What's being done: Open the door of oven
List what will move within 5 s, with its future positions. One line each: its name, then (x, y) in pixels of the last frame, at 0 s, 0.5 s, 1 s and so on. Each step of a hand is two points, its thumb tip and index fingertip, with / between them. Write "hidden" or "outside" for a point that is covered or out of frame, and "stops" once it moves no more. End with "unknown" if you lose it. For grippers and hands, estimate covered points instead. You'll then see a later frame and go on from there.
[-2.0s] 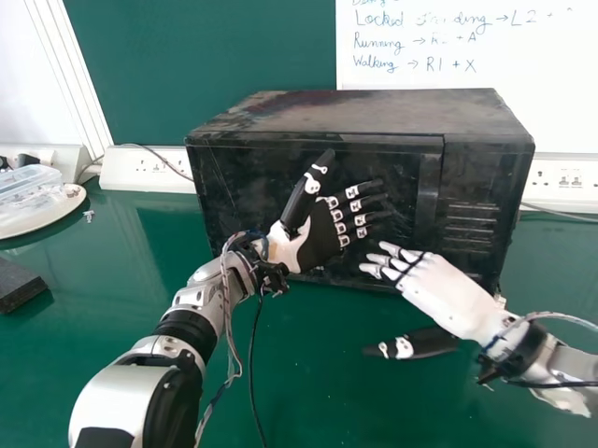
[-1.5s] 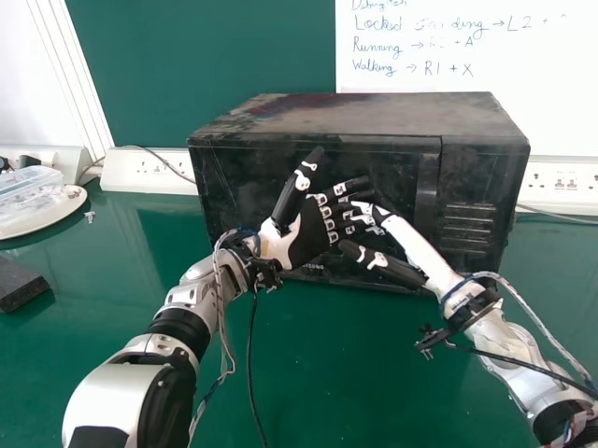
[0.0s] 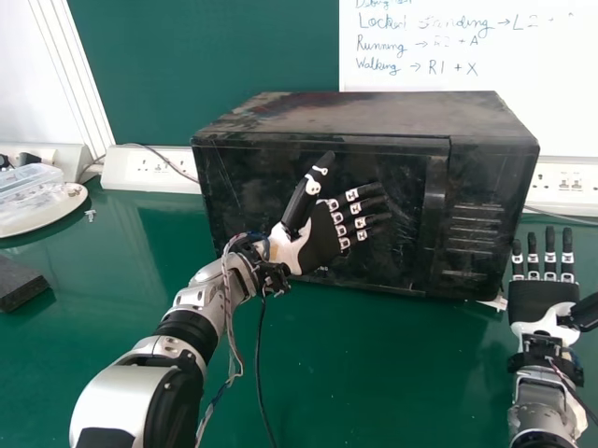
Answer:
left robot hand: (333, 153)/(381, 185) (333, 153)/(381, 185) (334, 155)/(381, 186) (341, 157)/(387, 189) (349, 159)/(394, 193) (357, 161)/(401, 196) (364, 161)/(408, 197) (376, 164)/(417, 201) (385, 163)/(423, 202) (402, 170)/(432, 209) (415, 175)/(438, 215)

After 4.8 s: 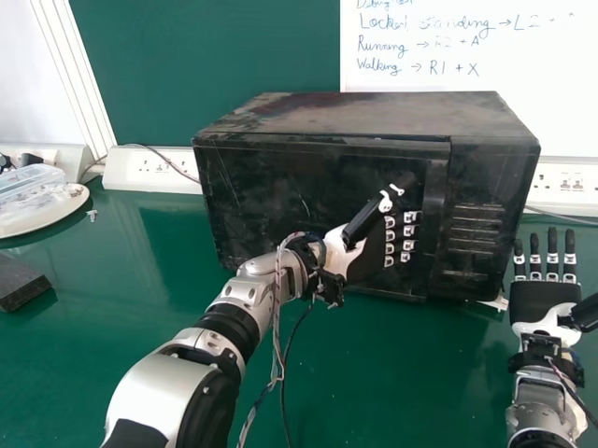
black microwave oven door: (321, 215) (322, 215) (323, 218) (323, 221) (322, 222) (320, 224) (315, 225) (309, 226) (306, 231) (299, 239) (290, 248)
left robot hand: (412, 175)/(437, 214) (419, 177)/(439, 217) (424, 182)/(442, 223) (428, 187)/(448, 232) (431, 191)/(454, 239) (431, 195)/(459, 254) (414, 193)/(445, 254) (397, 190)/(432, 254) (379, 199)/(418, 268) (348, 209)/(395, 286) (318, 212)/(366, 302)

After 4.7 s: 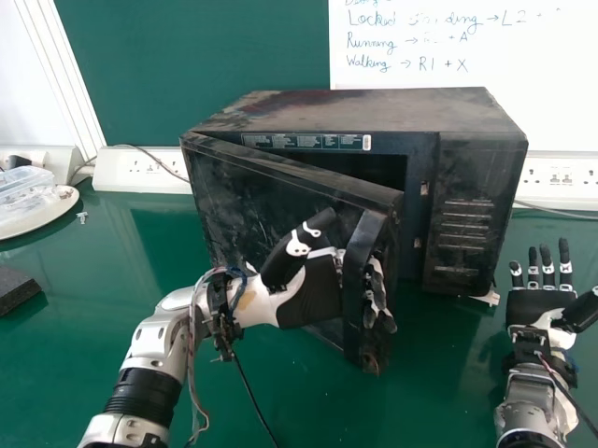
black microwave oven door: (294, 243) (288, 252) (280, 263) (265, 272) (244, 280) (222, 288) (187, 291) (143, 291) (98, 291) (76, 287) (61, 286)
left robot hand: (333, 212)/(383, 293) (308, 213)/(354, 308) (282, 223)/(321, 327) (236, 242)/(280, 343) (176, 266)/(233, 359) (116, 290)/(187, 375) outside outside outside outside outside
right robot hand: (596, 287)/(563, 239) (596, 287)/(564, 240) (596, 290)/(568, 241) (596, 292)/(570, 241) (596, 293)/(571, 241) (596, 294)/(571, 241) (596, 295)/(572, 241) (596, 296)/(573, 242) (596, 297)/(574, 243) (596, 299)/(573, 243) (596, 303)/(577, 241)

